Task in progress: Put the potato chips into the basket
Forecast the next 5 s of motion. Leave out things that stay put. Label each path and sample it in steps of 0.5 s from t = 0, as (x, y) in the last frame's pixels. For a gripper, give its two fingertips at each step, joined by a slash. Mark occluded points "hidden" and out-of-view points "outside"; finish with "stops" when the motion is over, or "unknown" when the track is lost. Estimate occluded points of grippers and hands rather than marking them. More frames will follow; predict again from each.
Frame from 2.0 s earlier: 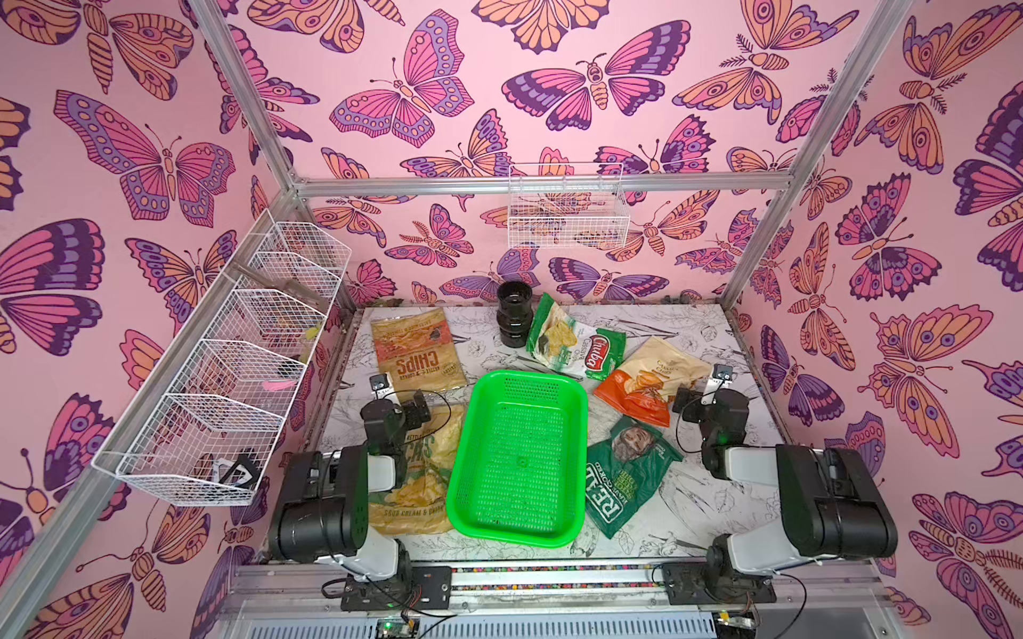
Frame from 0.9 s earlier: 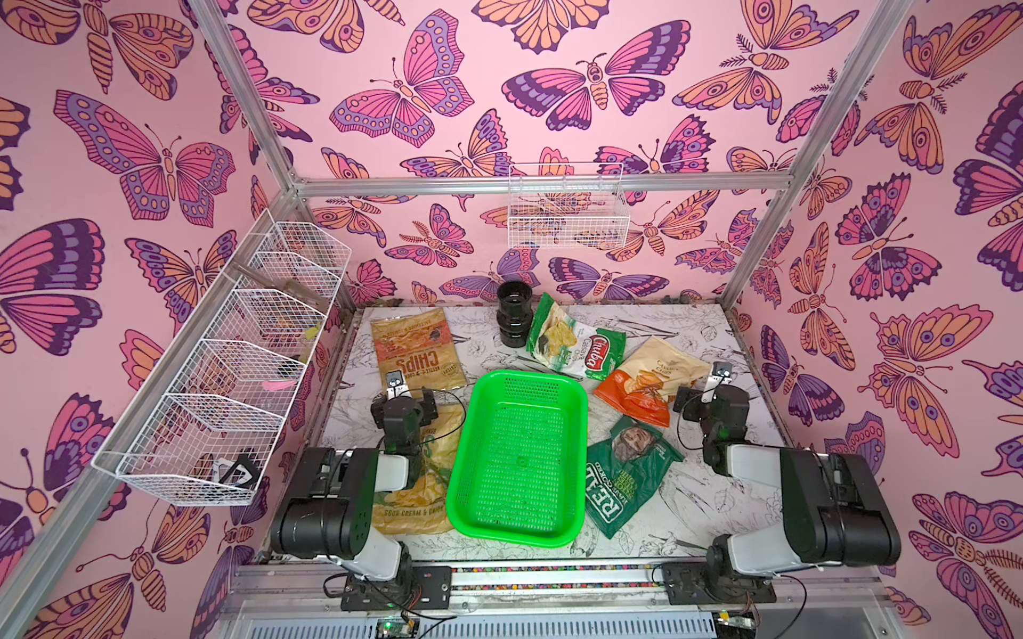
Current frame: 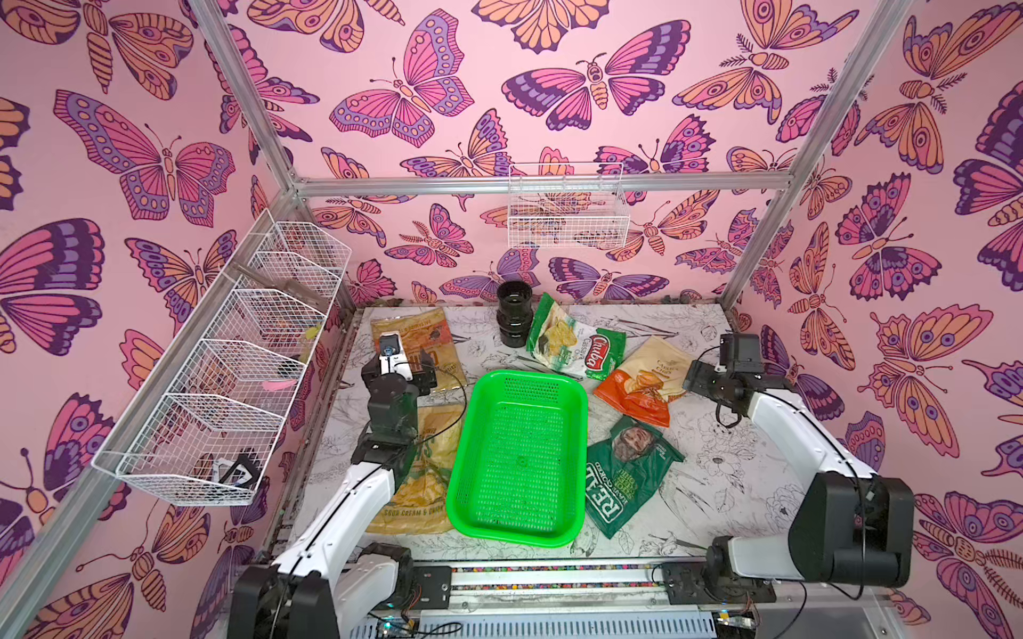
dark green REAL chips bag: (627, 474) (627, 474) (627, 474) (627, 474) (627, 474) (627, 474) (627, 474) (642, 482) (651, 419) (659, 400) (568, 414)
robot's left gripper: (381, 355)/(422, 350) (446, 315)/(475, 324) (477, 330)/(502, 343) (481, 329)/(508, 344) (483, 331)/(510, 348) (477, 331)/(507, 348) (481, 334)/(511, 353) (479, 334)/(510, 353) (479, 336)/(509, 355) (472, 332)/(503, 351) (435, 318)/(473, 331)
robot's right gripper: (689, 378)/(725, 392) (662, 399)/(693, 409) (652, 435)/(682, 444) (653, 452)/(675, 458) (671, 445)/(671, 445) (673, 418)/(691, 422) (662, 451)/(683, 458) (681, 438)/(682, 438) (668, 381)/(669, 381) (658, 357)/(659, 356) (578, 364)/(578, 363)

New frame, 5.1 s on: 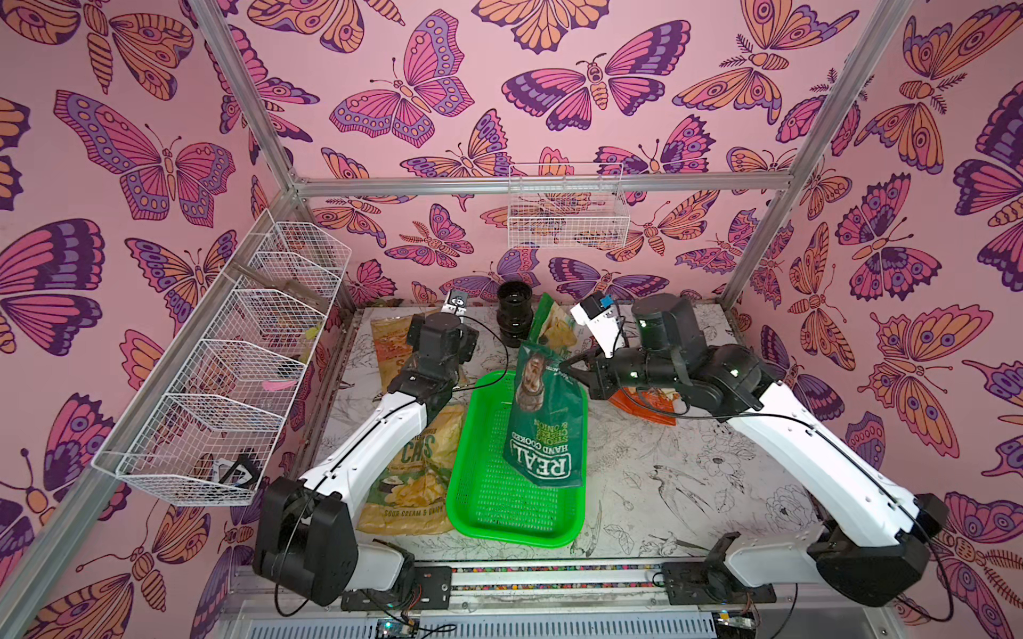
dark green REAL chips bag: (545, 419) (531, 417) (511, 465) (526, 470) (530, 470) (526, 465) (524, 452) stops
robot's left gripper: (424, 316)/(463, 326) (380, 311)/(423, 314) (378, 311)/(421, 314) (378, 312)/(421, 315) (379, 313)/(422, 315) (380, 312)/(422, 315) (380, 312)/(423, 315) (381, 312)/(423, 316) (386, 315)/(428, 317) (423, 325)/(461, 334) (483, 322)/(513, 333)
robot's right gripper: (561, 367)/(562, 367) (508, 385)/(508, 385) (516, 413)/(519, 412) (549, 416)/(572, 404) (545, 457)/(564, 440) (530, 443)/(548, 427) (522, 419)/(540, 405) (539, 429)/(557, 415) (545, 389)/(568, 379) (625, 391)/(652, 394) (667, 395)/(694, 409)

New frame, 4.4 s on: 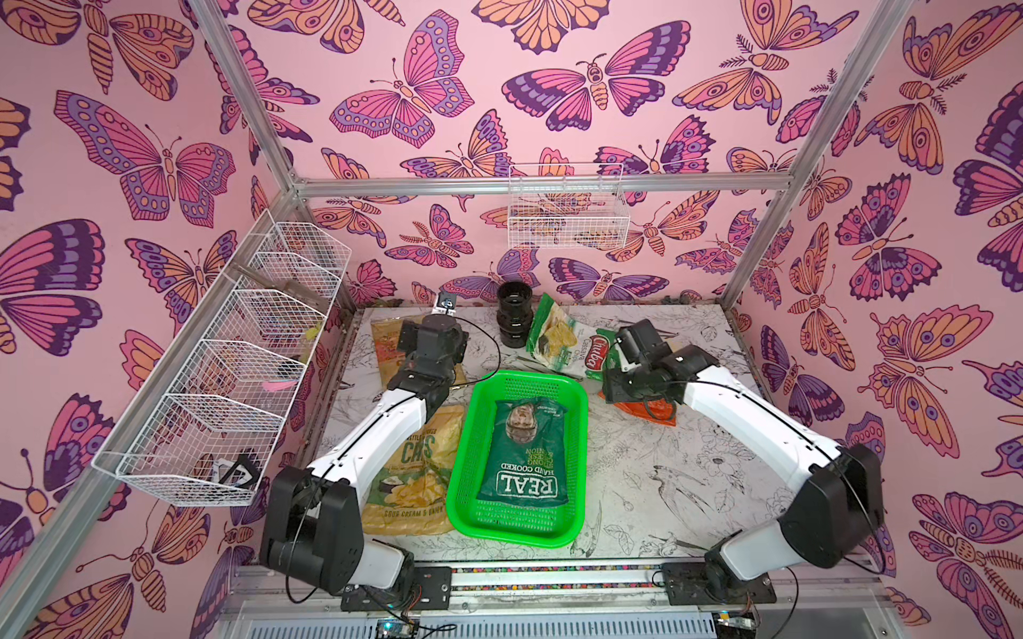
cream and orange chips bag: (651, 380) (651, 380) (651, 380) (651, 380) (651, 380) (653, 379) (641, 345) (629, 343) (608, 350) (587, 356) (571, 365)
robot's left gripper: (412, 322)/(451, 330) (461, 330)/(496, 343) (559, 328)/(587, 337) (604, 377)/(629, 381) (608, 379)/(633, 385) (621, 388)/(621, 388) (649, 339)/(650, 340) (651, 322)/(652, 322) (638, 332)/(639, 333) (601, 336)/(602, 336) (579, 343)/(580, 343)
robot's right gripper: (604, 390)/(631, 389) (659, 394)/(685, 407) (681, 395)/(707, 411) (680, 404)/(705, 420) (679, 402)/(704, 417) (676, 400)/(701, 416) (685, 366)/(710, 382) (687, 350)/(712, 365) (680, 351)/(702, 367) (654, 351)/(671, 367) (645, 346)/(661, 362)

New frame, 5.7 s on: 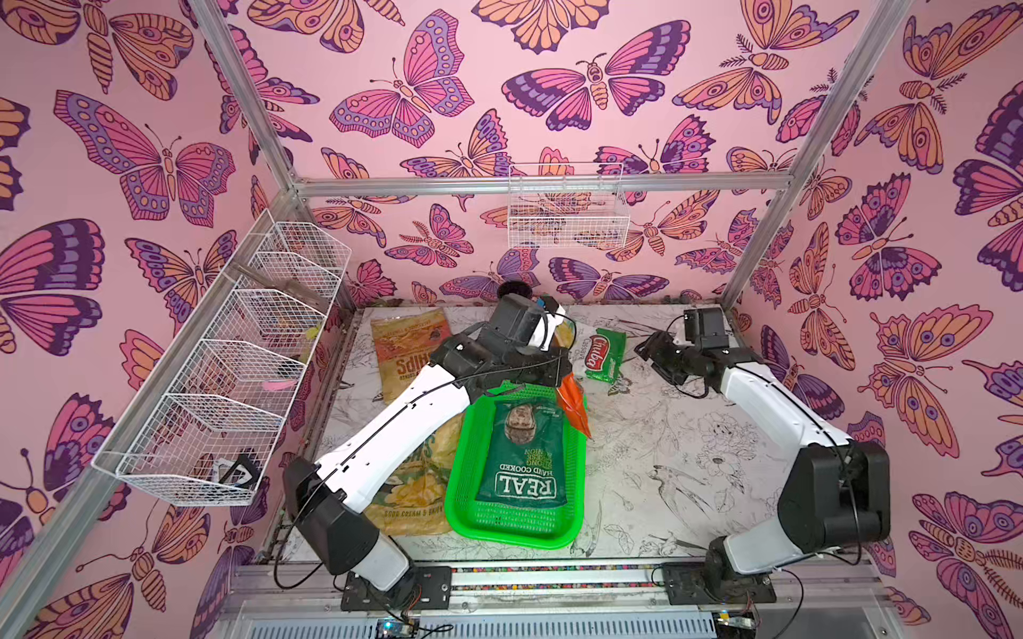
cream and orange chips bag: (559, 379) (544, 395) (527, 424) (515, 453) stops
robot's left gripper: (570, 369)/(571, 369) (528, 420)/(529, 420) (502, 458)/(502, 458) (469, 489)/(491, 479) (418, 437)/(442, 427) (406, 437)/(431, 429) (395, 440)/(420, 431) (390, 446)/(415, 436) (389, 449)/(415, 439) (391, 454)/(419, 442) (397, 389)/(427, 375)
robot's right gripper: (635, 349)/(652, 365) (624, 348)/(641, 363) (602, 358)/(620, 371) (554, 372)/(576, 372) (498, 449)/(513, 428) (510, 432)/(528, 412) (490, 471)/(501, 452) (481, 492)/(490, 467) (516, 424)/(535, 408) (525, 432)/(544, 418) (544, 387)/(568, 372)

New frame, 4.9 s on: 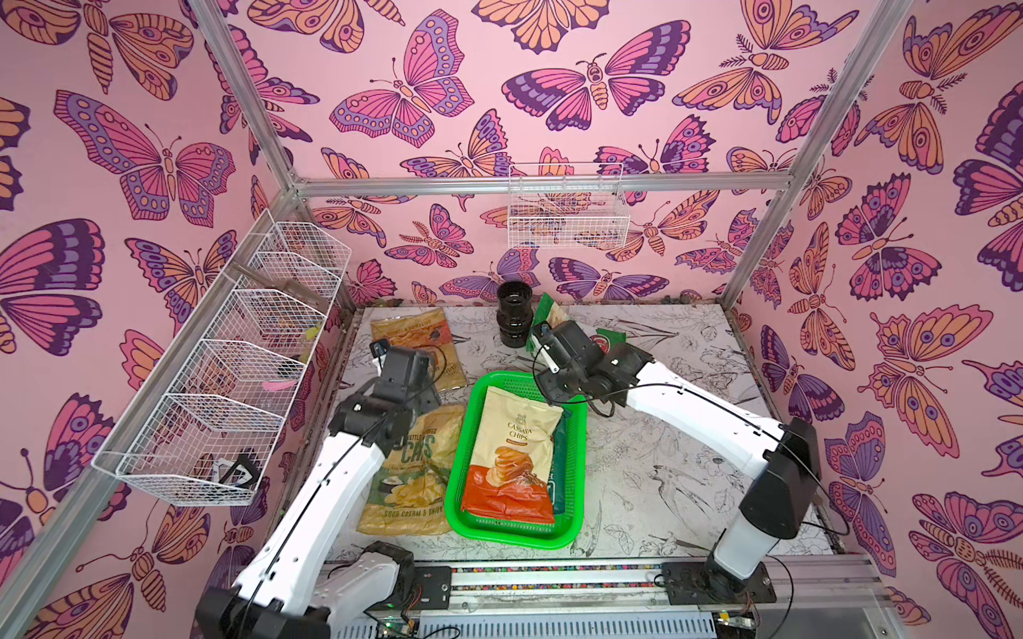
tan chips bag with red lettering: (417, 353) (417, 353) (417, 353) (416, 350) (416, 350) (416, 346) (424, 338) (439, 340) (459, 355) (494, 397) (513, 421)
robot's left gripper: (395, 400)/(426, 387) (413, 348)/(438, 339) (415, 364)/(438, 356) (421, 363)/(423, 363) (421, 363)/(422, 363) (421, 358)/(422, 357) (426, 340)/(427, 339) (438, 345)/(439, 345) (458, 361)/(459, 361) (487, 399)/(488, 398) (513, 425)/(514, 424)
robot's right gripper: (540, 386)/(564, 372) (564, 404)/(588, 391) (566, 408)/(590, 396) (565, 409)/(589, 396) (565, 409)/(589, 397) (570, 404)/(594, 394) (580, 400)/(605, 394) (582, 400)/(607, 396) (586, 396)/(611, 394) stops

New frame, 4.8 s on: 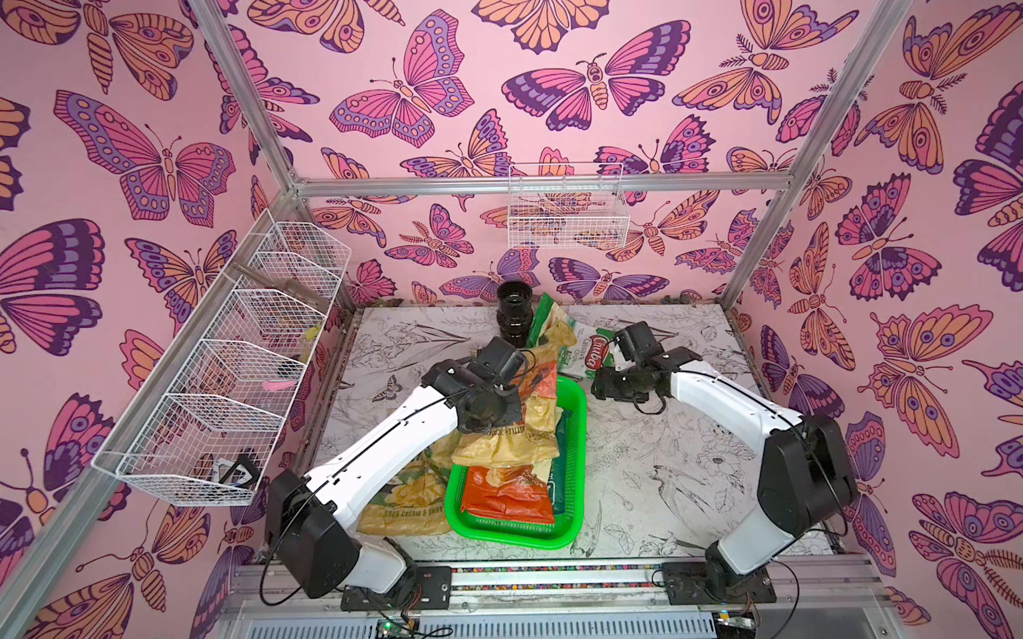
tan chips bag with red lettering: (510, 414) (517, 432) (520, 445) stops
robot's left gripper: (505, 415)/(506, 415) (513, 432)/(514, 432) (515, 444)/(527, 443) (521, 422)/(535, 421) (523, 417)/(535, 418) (524, 402)/(538, 404) (492, 333)/(508, 337) (475, 343)/(492, 346) stops
robot's right gripper: (592, 390)/(616, 393) (589, 392)/(612, 395) (588, 394)/(611, 397) (588, 394)/(611, 398) (590, 394)/(613, 398) (589, 378)/(612, 382) (590, 349)/(613, 351) (587, 356)/(606, 357) (602, 361)/(603, 361) (587, 351)/(607, 353) (600, 357)/(600, 357)

